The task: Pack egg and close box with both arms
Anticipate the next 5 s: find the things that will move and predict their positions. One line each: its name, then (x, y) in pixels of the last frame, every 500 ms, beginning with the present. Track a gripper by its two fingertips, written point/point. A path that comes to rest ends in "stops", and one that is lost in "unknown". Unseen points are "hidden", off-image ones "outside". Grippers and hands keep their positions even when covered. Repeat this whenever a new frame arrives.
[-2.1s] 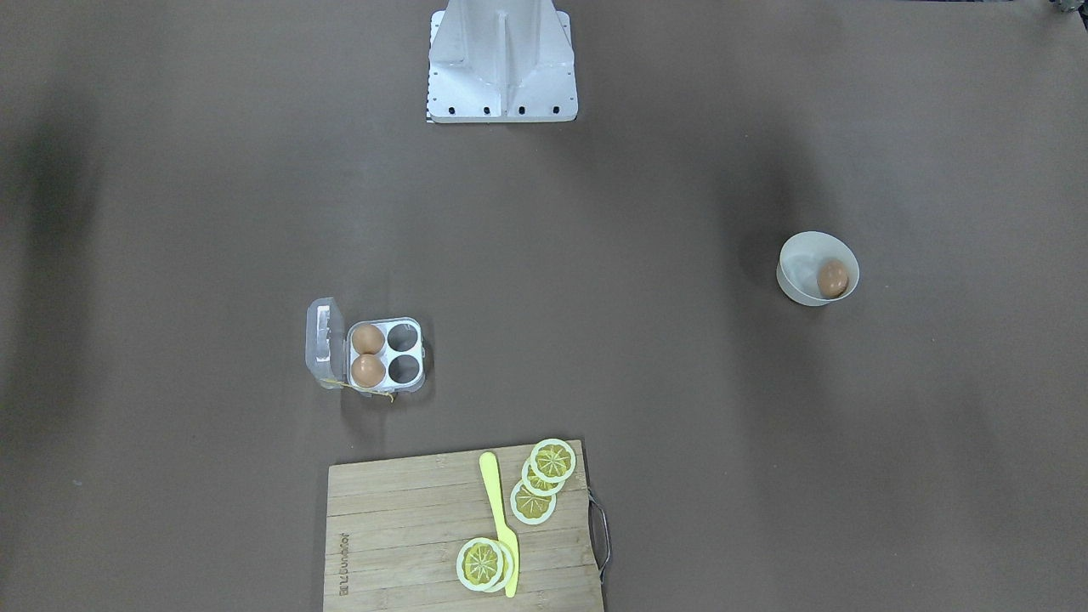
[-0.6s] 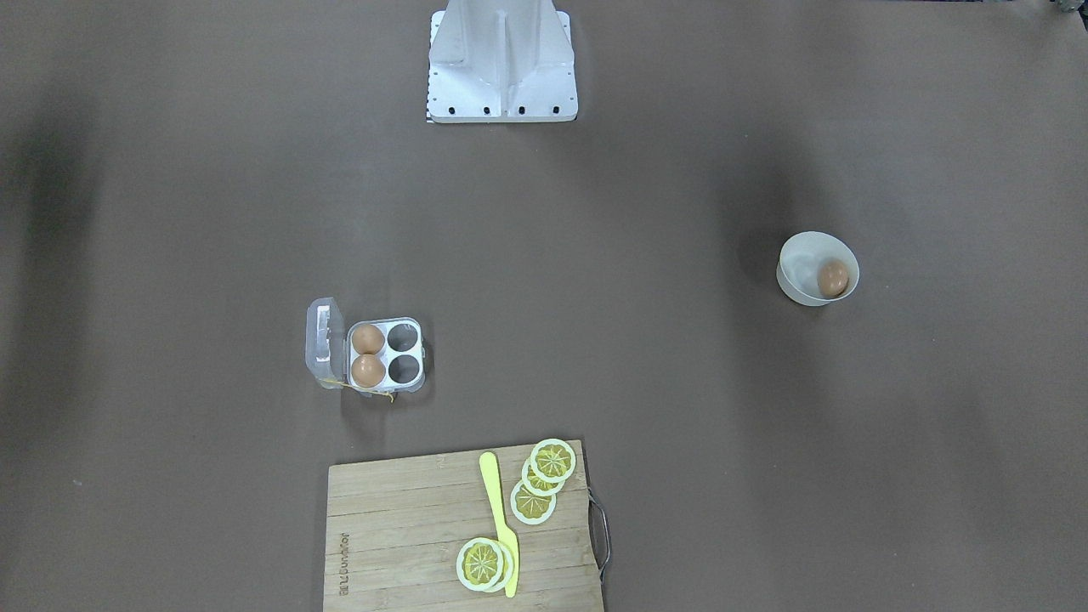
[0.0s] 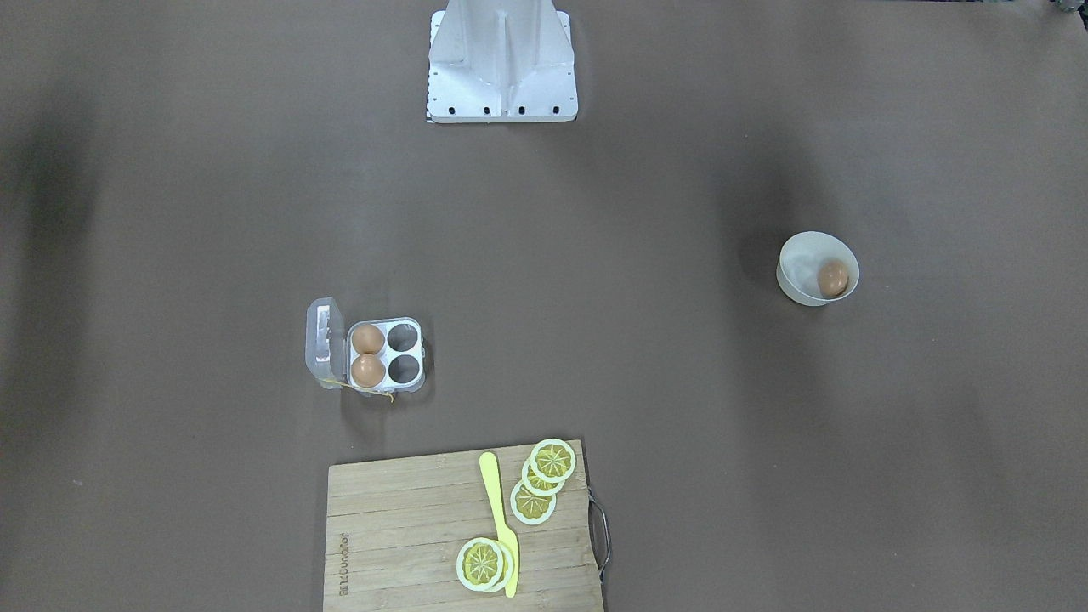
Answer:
robot's left gripper: outside outside outside (1062, 294)/(990, 281) (945, 275)/(880, 269) (893, 268)/(832, 266) (868, 270)/(816, 268) (856, 271)/(806, 269) stops

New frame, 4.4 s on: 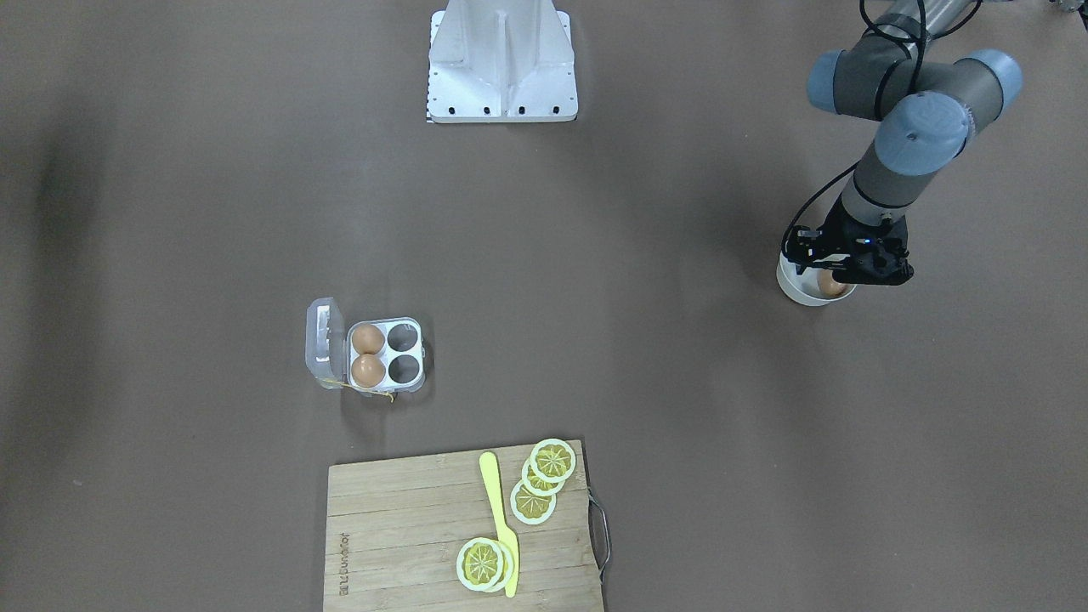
robot's left gripper: (847, 274)/(800, 272) (850, 274)/(802, 272) (849, 274)/(802, 272) (844, 275)/(797, 273) (842, 279)/(795, 277) (837, 282)/(794, 280) stops

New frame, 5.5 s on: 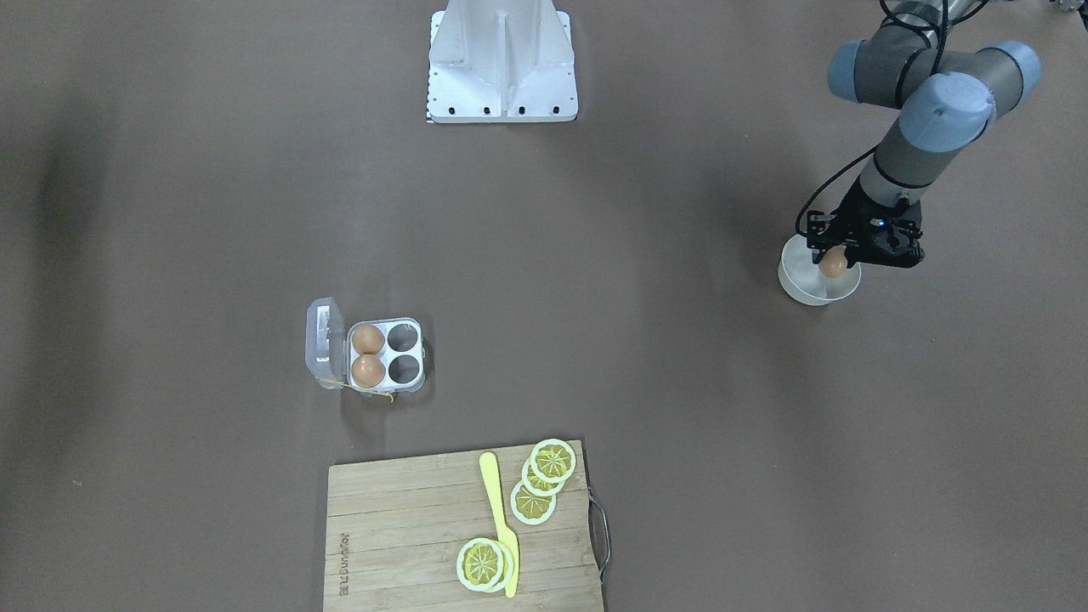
brown egg: (833, 260) (825, 258) (756, 269) (647, 288) (544, 316) (475, 334) (436, 339) (397, 343) (396, 339) stops
robot's left gripper: (845, 266)/(816, 262) (843, 260)/(813, 255) (788, 278)/(759, 273) (670, 300)/(638, 295) (549, 321)/(518, 316) (472, 344)/(439, 337) (424, 343)/(390, 335) (411, 351)/(377, 344) (410, 346)/(377, 339) (409, 344)/(376, 337) (419, 345)/(367, 335)

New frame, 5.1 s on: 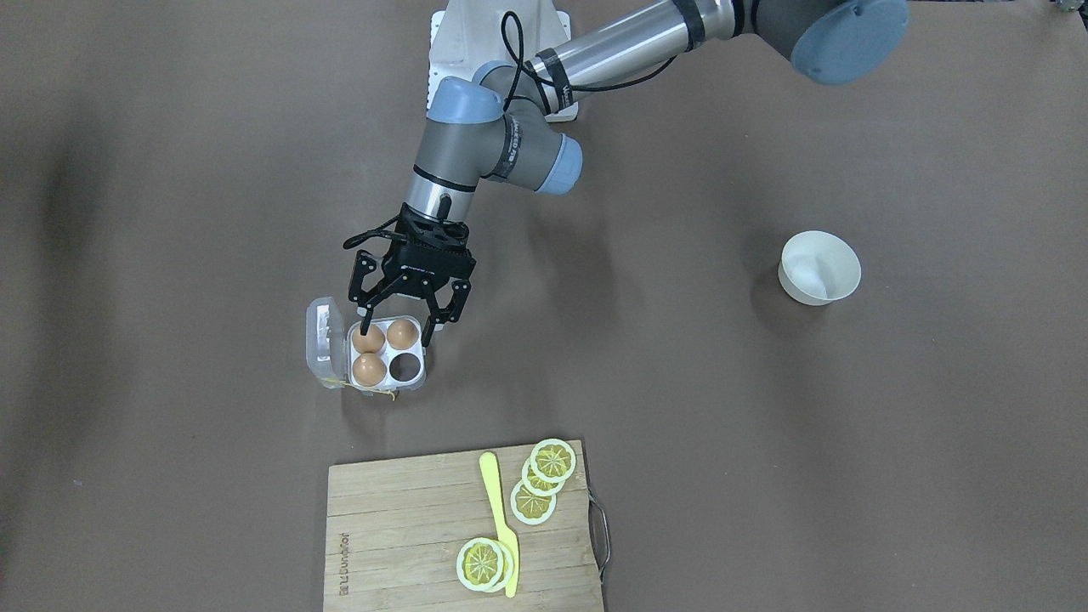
robot's left gripper: (419, 346)/(367, 335) (453, 342)/(388, 326) (561, 293)/(493, 281) (642, 250)/(571, 239) (667, 246)/(596, 236) (674, 249)/(604, 240) (697, 255)/(627, 246) (727, 261)/(657, 253) (754, 267)/(687, 263) (900, 269)/(824, 266) outside/(1035, 263)
robot's right gripper: outside outside (36, 259)/outside (143, 312)/(90, 314) (229, 352)/(227, 352) (282, 361)/(282, 361) (360, 370)/(360, 370) (417, 359)/(416, 359) (395, 357)/(357, 354) (240, 346)/(166, 341) (67, 316)/outside

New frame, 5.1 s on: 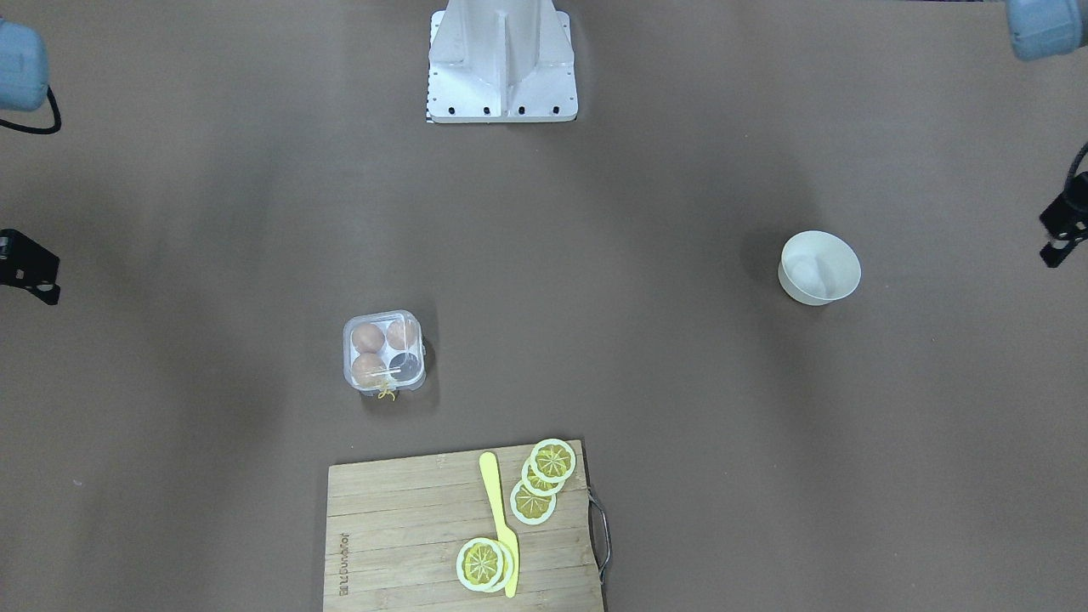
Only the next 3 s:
robot's left gripper: outside/(1052, 260) outside outside outside outside stops
robot's right gripper: (49, 312)/outside outside outside outside stops

